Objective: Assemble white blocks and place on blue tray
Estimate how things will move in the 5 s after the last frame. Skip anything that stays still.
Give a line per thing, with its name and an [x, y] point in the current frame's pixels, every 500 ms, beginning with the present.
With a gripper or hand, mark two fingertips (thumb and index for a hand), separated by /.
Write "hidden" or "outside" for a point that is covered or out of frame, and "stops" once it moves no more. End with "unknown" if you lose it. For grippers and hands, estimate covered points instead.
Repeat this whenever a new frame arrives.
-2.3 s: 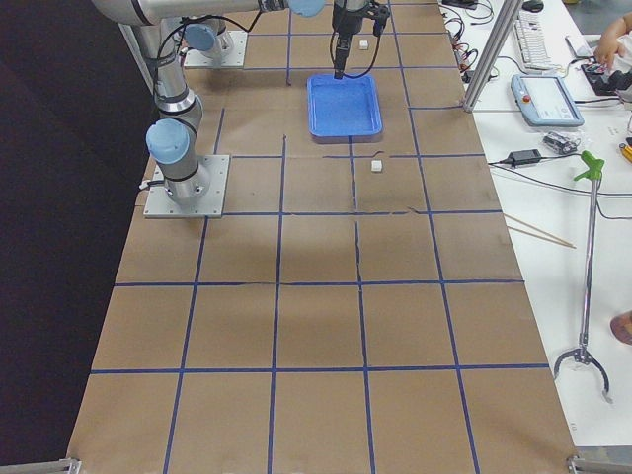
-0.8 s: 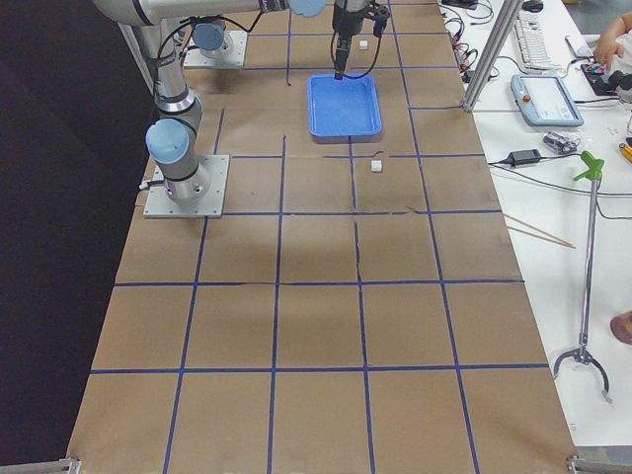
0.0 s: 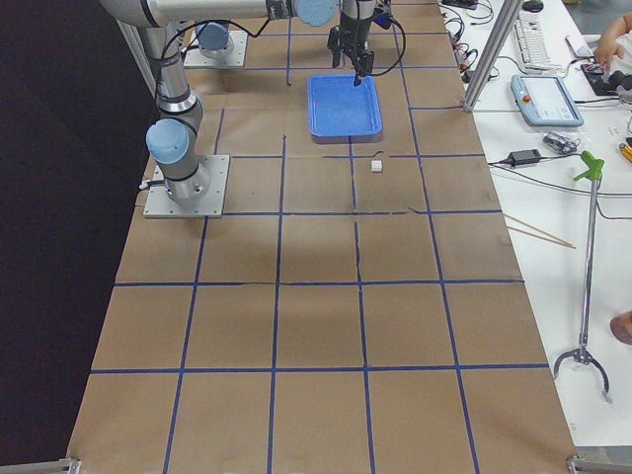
small white block: hidden hidden hidden hidden [364, 49] [355, 74] [345, 89] [339, 99] [337, 101] stops
robot's left gripper: [363, 30]/[362, 40] [360, 40]/[360, 50] [361, 42]/[361, 50] [363, 42]/[363, 46] [365, 48]/[363, 52] [354, 74]/[348, 77] [346, 91]/[338, 92] [343, 99]/[335, 99] [341, 103]/[332, 103] [346, 101]/[327, 101] [350, 71]/[329, 74]
robot's right gripper: [337, 68]/[356, 85] [350, 89]/[380, 95] [361, 105]/[391, 106] [371, 121]/[399, 122] [365, 147]/[392, 147] [360, 163]/[385, 163] [362, 167]/[387, 167] [363, 168]/[387, 167] [366, 168]/[384, 167] [369, 166]/[383, 165] [372, 165]/[382, 165]

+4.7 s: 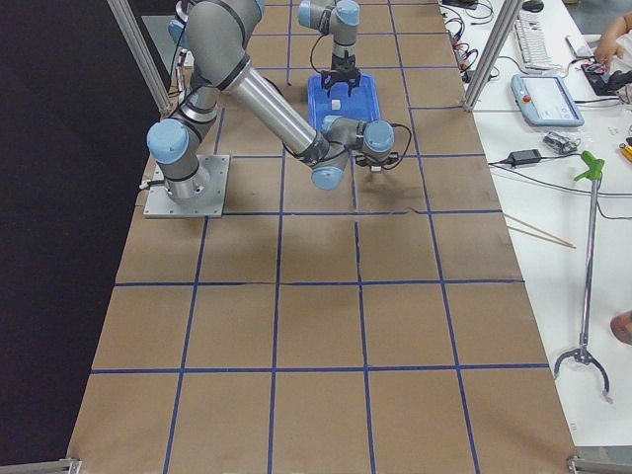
small white block: [376, 166] [382, 164] [381, 155] [368, 133] [356, 111] [346, 108] [342, 110] [340, 110] stops
human hand: [621, 56]/[607, 71] [621, 56]/[607, 71] [618, 55]/[605, 68] [610, 50]/[599, 60] [601, 46]/[593, 51] [595, 44]/[585, 43] [594, 43]/[583, 41] [595, 43]/[585, 42] [595, 42]/[588, 42] [594, 41]/[582, 39] [591, 41]/[580, 38]
robot's left gripper: [348, 97]/[329, 98] [349, 46]/[326, 50] [336, 1]/[318, 9] outside outside stops
robot's right gripper: [369, 166]/[383, 165] [375, 165]/[385, 164] [381, 158]/[390, 157] [371, 128]/[381, 128] [351, 106]/[360, 106] [341, 108]/[349, 107] [336, 110]/[345, 110] stops

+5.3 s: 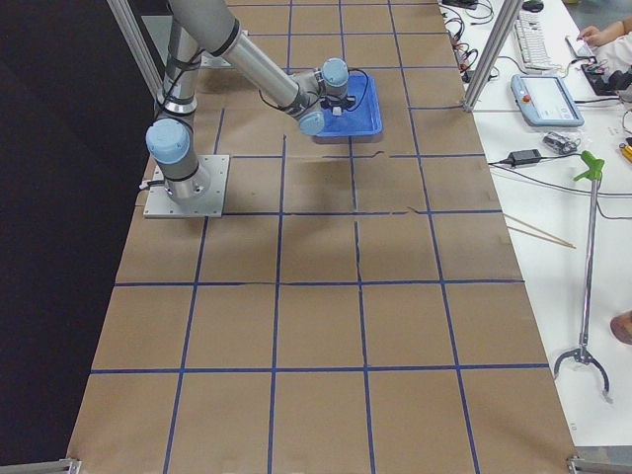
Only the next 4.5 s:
human hand: [590, 40]/[579, 38] [590, 41]/[578, 39] [592, 43]/[582, 43] [597, 45]/[588, 48] [601, 47]/[594, 52] [610, 51]/[603, 59] [619, 54]/[612, 66] [625, 56]/[618, 71] stops
robot's right gripper: [332, 111]/[341, 111] [332, 111]/[341, 111] [332, 111]/[341, 111] [331, 110]/[343, 110] [332, 107]/[350, 107] [336, 94]/[360, 96] [346, 84]/[370, 92] [347, 76]/[366, 92] [339, 56]/[344, 75] [337, 55]/[334, 74]

